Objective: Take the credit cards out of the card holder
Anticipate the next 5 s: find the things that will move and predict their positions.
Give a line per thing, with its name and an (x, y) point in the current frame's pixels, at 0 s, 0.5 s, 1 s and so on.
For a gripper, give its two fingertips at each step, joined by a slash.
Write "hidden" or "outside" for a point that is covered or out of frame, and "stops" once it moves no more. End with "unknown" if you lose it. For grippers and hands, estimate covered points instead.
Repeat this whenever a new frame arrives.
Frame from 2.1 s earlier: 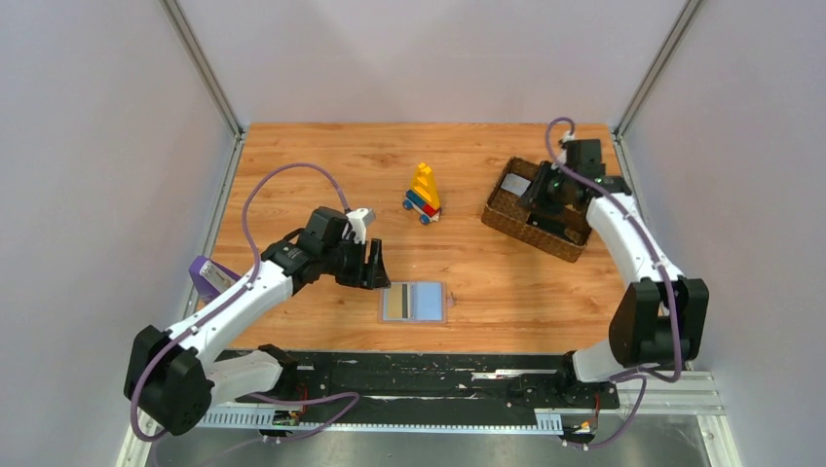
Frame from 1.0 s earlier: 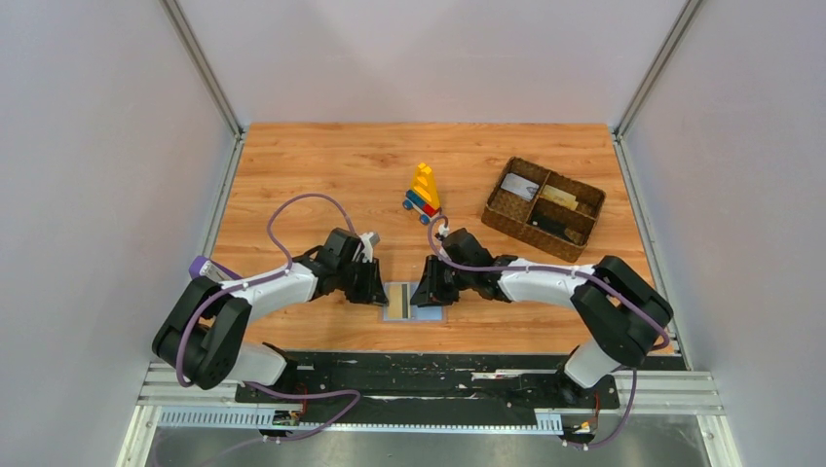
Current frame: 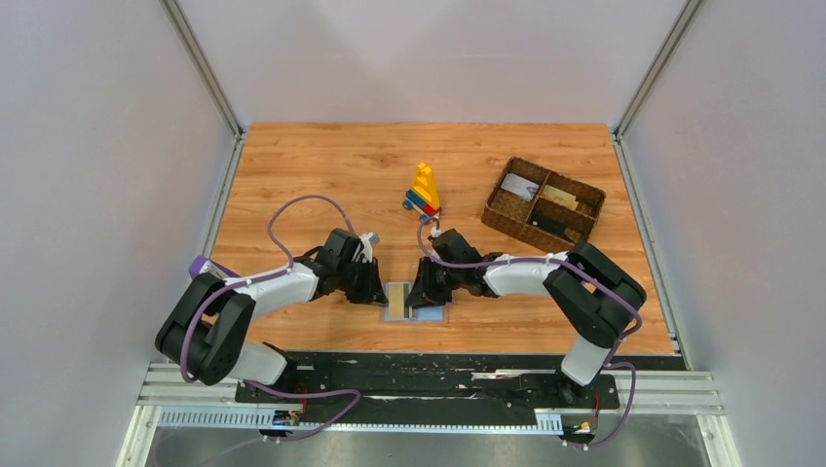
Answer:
gold credit card: (400, 301) (399, 300) (400, 300) (403, 300) (406, 300) (409, 300) (415, 297) (436, 281) (431, 273) (425, 266) (425, 263)
robot's left gripper: (386, 303)/(388, 303) (386, 303)/(388, 303) (386, 303)/(388, 303) (387, 303)/(389, 303) (387, 303)/(389, 303) (387, 303)/(390, 303) (387, 303)/(390, 303) (386, 303)/(394, 302) (393, 264)/(412, 259) (403, 257)/(417, 246) (408, 261)/(417, 252)
robot's right gripper: (406, 305)/(410, 305) (407, 304)/(407, 304) (409, 302)/(409, 302) (412, 303)/(412, 303) (415, 303)/(415, 303) (418, 300)/(418, 300) (421, 301)/(421, 301) (443, 279)/(443, 279) (456, 261)/(456, 261) (440, 268)/(440, 268) (435, 272)/(435, 272)

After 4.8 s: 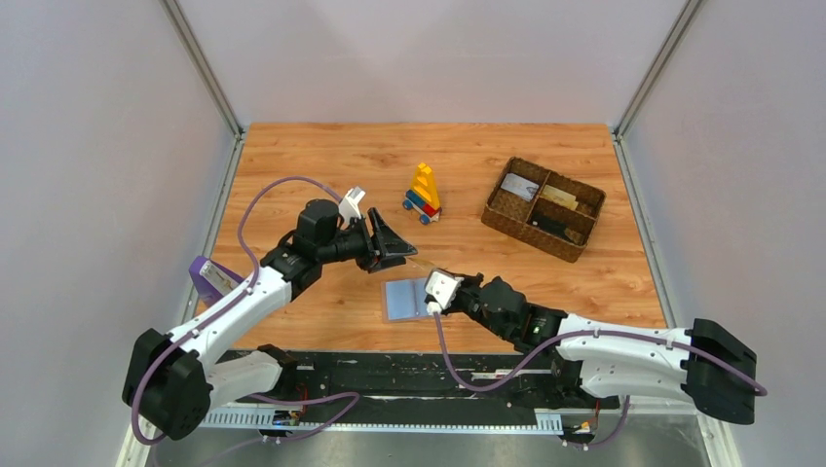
gold credit card: (423, 263) (426, 262) (426, 261) (421, 267) (419, 279) (420, 288) (422, 268) (421, 241) (417, 242) (413, 265) (410, 277)
robot's left gripper: (405, 260)/(416, 249) (412, 261)/(415, 258) (411, 258)/(411, 258) (403, 261)/(403, 261) (406, 276)/(406, 276) (404, 286)/(404, 286) (390, 252)/(402, 256) (407, 244)/(413, 242) (413, 244)/(413, 244) (408, 269)/(408, 269) (404, 281)/(404, 281)
robot's right gripper: (436, 271)/(436, 271) (433, 271)/(433, 271) (424, 280)/(433, 265) (439, 250)/(452, 242) (421, 269)/(429, 253) (416, 285)/(416, 285) (424, 255)/(424, 255) (422, 232)/(422, 232) (420, 237)/(425, 238) (436, 246)/(440, 239) (426, 259)/(428, 255)

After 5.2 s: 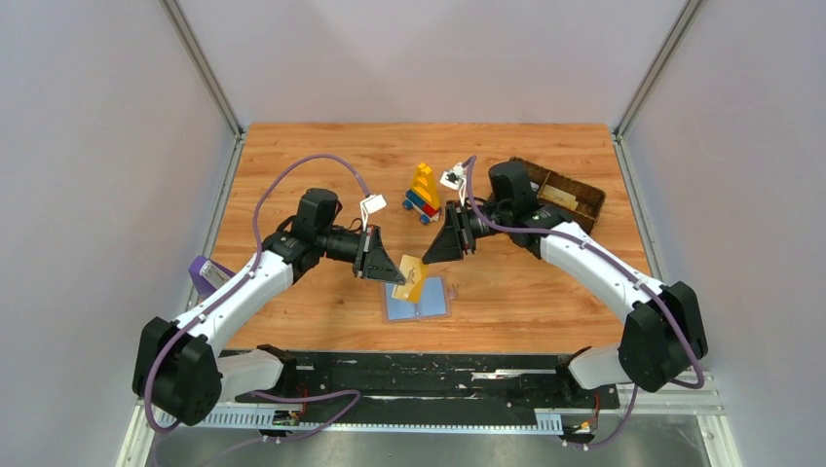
gold credit card: (409, 279) (436, 254) (466, 226) (512, 200) (551, 191) (569, 188) (564, 190) (561, 191) stops
robot's left gripper: (404, 281)/(404, 281) (403, 281)/(405, 282) (391, 272)/(406, 280) (367, 260)/(392, 273) (353, 257)/(382, 268) stops
robot's right gripper: (423, 260)/(424, 256) (421, 263)/(421, 263) (449, 231)/(449, 231) (537, 194)/(537, 194) (585, 179)/(585, 179) (578, 188)/(578, 188) (574, 189)/(574, 189) stops

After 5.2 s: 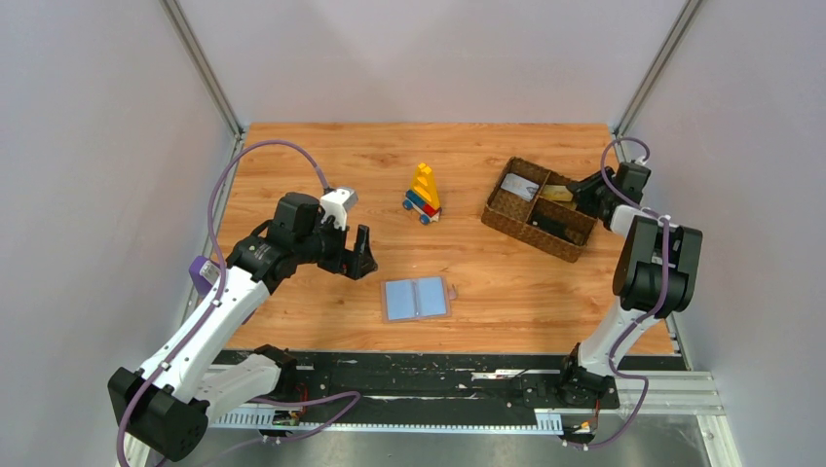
robot's left gripper: (346, 256)/(377, 267) (342, 255)/(374, 265) (322, 248)/(357, 257) (299, 241)/(339, 247) (290, 237)/(331, 243) (291, 237)/(332, 243) (292, 237)/(332, 243) (292, 237)/(332, 243) (319, 249)/(353, 253) (347, 270)/(374, 270) (349, 262)/(376, 264)
robot's right gripper: (570, 186)/(574, 192) (575, 177)/(580, 184) (508, 191)/(518, 197) (414, 270)/(433, 271) (386, 293)/(410, 291) (388, 300)/(412, 297) (386, 300)/(412, 296) (391, 300)/(410, 297) (406, 296)/(414, 295) (412, 285)/(425, 287) (416, 269)/(447, 269)

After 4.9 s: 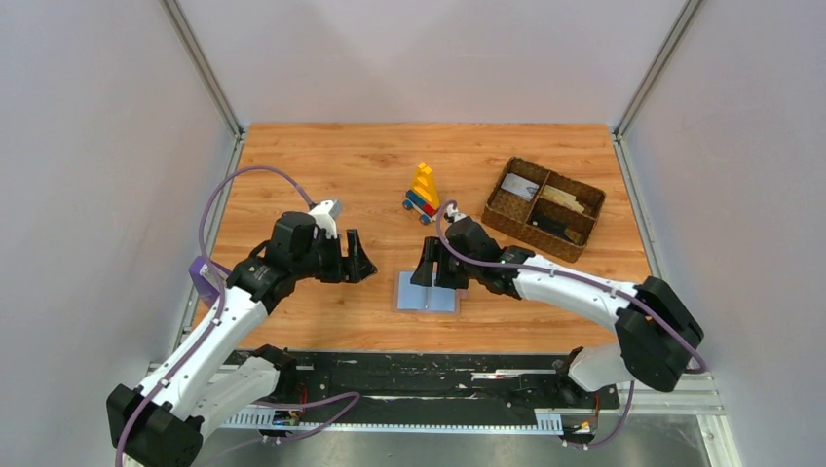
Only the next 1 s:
robot's left gripper: (349, 269)/(376, 269) (339, 234)/(369, 244) (329, 230)/(361, 241)
robot's right gripper: (413, 281)/(433, 282) (453, 234)/(489, 237) (486, 232)/(521, 240)

